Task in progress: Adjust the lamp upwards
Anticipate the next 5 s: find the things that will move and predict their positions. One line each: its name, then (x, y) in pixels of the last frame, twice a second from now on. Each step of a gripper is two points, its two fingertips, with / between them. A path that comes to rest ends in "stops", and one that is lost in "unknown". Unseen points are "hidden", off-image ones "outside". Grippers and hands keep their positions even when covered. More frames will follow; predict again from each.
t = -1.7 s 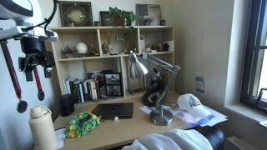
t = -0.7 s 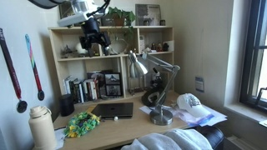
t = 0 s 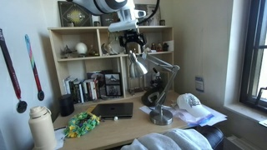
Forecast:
gripper: (143, 52)/(129, 53) (146, 52)/(133, 53) (147, 54)/(134, 55) (152, 57)/(138, 57) (150, 56)/(136, 56) (148, 56)/(136, 56) (148, 55)/(136, 54) (148, 54)/(138, 54) (145, 55)/(142, 55) (146, 55)/(141, 55) (147, 54)/(135, 54)

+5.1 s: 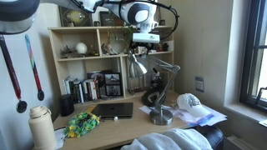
silver desk lamp: (155, 87) (155, 87) (155, 87) (155, 87) (155, 87) (155, 86) (157, 86) (158, 85) stops
gripper: (147, 54)/(135, 53) (144, 55)/(137, 55) (143, 55)/(140, 55) (143, 55)/(140, 55) (143, 55)/(140, 55) (144, 54)/(141, 55) (147, 53)/(144, 54) (150, 50)/(147, 52) (150, 49)/(148, 51) (152, 48)/(150, 50) (153, 46)/(151, 48)

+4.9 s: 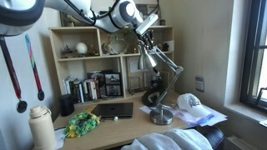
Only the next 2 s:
gripper: (153, 46)/(151, 48) (155, 45)/(151, 49) (160, 41)/(151, 50) (163, 42)/(151, 49) (157, 42)/(143, 46)

